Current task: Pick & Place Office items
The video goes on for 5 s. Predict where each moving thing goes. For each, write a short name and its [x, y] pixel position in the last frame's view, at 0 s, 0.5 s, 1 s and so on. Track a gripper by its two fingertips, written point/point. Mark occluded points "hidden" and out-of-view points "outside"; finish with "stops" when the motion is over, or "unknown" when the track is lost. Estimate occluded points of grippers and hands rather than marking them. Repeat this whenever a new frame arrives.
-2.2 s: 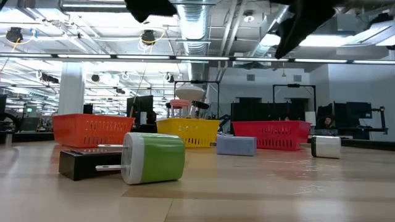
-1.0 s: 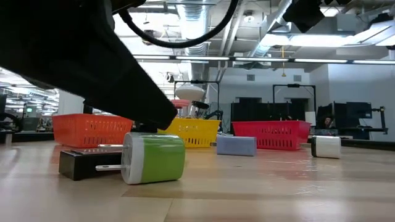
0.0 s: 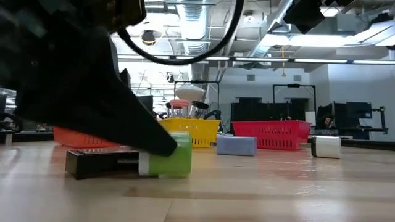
green and white charger: [164, 155] [154, 74] [118, 87] hidden hidden hidden hidden hidden hidden hidden hidden
robot's left gripper: [171, 141]/[174, 143] [162, 43]/[164, 36] [112, 93]/[116, 91] [96, 114]/[100, 113] [105, 107]/[111, 104] [137, 54]/[137, 41] [139, 42]/[136, 27] stops
robot's right gripper: outside/[286, 19] outside/[287, 21] [309, 0]/[286, 25] [272, 46]/[260, 62] [273, 0]/[254, 22] outside outside outside outside outside outside

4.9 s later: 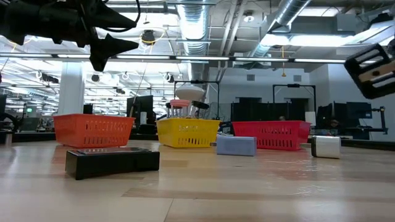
hourglass with blue sand: hidden [391, 111] [322, 114] [253, 116] [239, 117] [239, 117] [239, 117] [239, 117] [239, 117] [239, 117] [236, 86]
robot's left gripper: [139, 44]/[137, 26] [138, 42]/[135, 23] [138, 43]/[135, 24] [148, 39]/[142, 18] outside [254, 55]/[254, 33] [254, 66]/[256, 45] [241, 88]/[239, 73] [243, 85]/[242, 71] [243, 83]/[242, 73] [241, 69]/[242, 57]
robot's right gripper: outside outside [283, 132]/[283, 132] [273, 122]/[273, 122] [301, 92]/[301, 92] [282, 89]/[282, 89] [276, 105]/[276, 105] stops

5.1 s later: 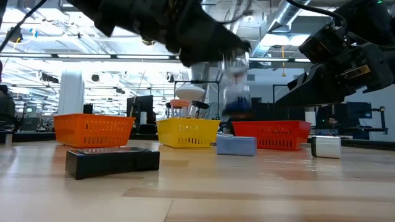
hourglass with blue sand: [236, 80] [207, 86] [198, 102] [198, 111] [200, 116] [199, 120] stops
robot's left gripper: [236, 57]/[237, 44] [198, 72]/[204, 68] [197, 78]/[204, 76] [195, 90]/[201, 88] [194, 91]/[201, 89] [194, 90]/[202, 89] [195, 75]/[203, 72] [186, 49]/[191, 40] [188, 48]/[190, 37] [181, 27]/[168, 1] outside
robot's right gripper: [276, 105]/[276, 105] [276, 105]/[276, 105] [276, 105]/[276, 105] [275, 104]/[275, 104] [258, 93]/[257, 93] [258, 89]/[255, 94] [260, 85]/[254, 94] [253, 64]/[245, 75] [264, 66]/[252, 78] [221, 30]/[206, 47] [99, 82]/[93, 95]

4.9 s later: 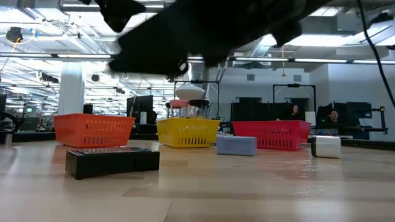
flat black box: [112, 163] [115, 163] [118, 162] [118, 162] [118, 162] [118, 162] [122, 161] [143, 157] [185, 151] [232, 139] [258, 100]
robot's left gripper: [145, 10]/outside outside outside stops
robot's right gripper: [120, 47]/[110, 67] [77, 162]/[77, 156] [88, 118]/[82, 119] [120, 155]/[111, 149] [124, 159]/[112, 152] [135, 176]/[122, 166] [132, 172]/[125, 167] [156, 169]/[148, 166] [199, 157]/[190, 156] [248, 142]/[236, 144] [269, 102]/[258, 106]

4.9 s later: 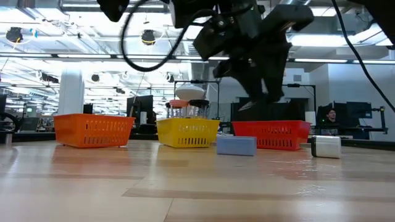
flat black box: [259, 106] [260, 95] [273, 112] [269, 116] hidden hidden hidden hidden hidden hidden hidden
robot's left gripper: outside outside outside outside outside [149, 1]/outside [200, 9]/outside [252, 70]/[254, 57] [242, 127]/[244, 127] [237, 135]/[240, 136] [233, 141]/[235, 144]
robot's right gripper: [272, 104]/[259, 109] [272, 79]/[264, 83] [274, 109]/[271, 110] [267, 118]/[264, 119] [263, 118]/[261, 119] [283, 84]/[279, 89] [325, 61]/[309, 77] [334, 94]/[318, 102] [336, 104]/[319, 110] stops

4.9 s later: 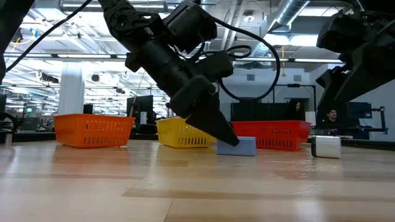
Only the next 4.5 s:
lavender rectangular charger: [236, 146] [238, 131] [177, 75] [116, 99] [102, 123] [101, 129] stops
white charger with black rim: [325, 147] [325, 147] [325, 147] [325, 147] [325, 147] [325, 147] [302, 146] [272, 145] [243, 143] [237, 143]
robot's left gripper: [234, 139]/[236, 142] [232, 138]/[233, 141] [181, 78]/[178, 71] [110, 97]/[110, 92] [98, 119]/[102, 119] [102, 111]/[106, 111] [117, 83]/[122, 75] [119, 80]/[123, 72] [123, 75]/[126, 65] [150, 29]/[137, 6]
robot's right gripper: [336, 104]/[320, 111] [336, 104]/[320, 111] [335, 102]/[318, 109] [328, 90]/[312, 100] [351, 106]/[337, 116] [357, 128]/[350, 134] [347, 160]/[343, 160] [311, 161]/[310, 160] [261, 150]/[260, 148] [274, 134]/[271, 133]

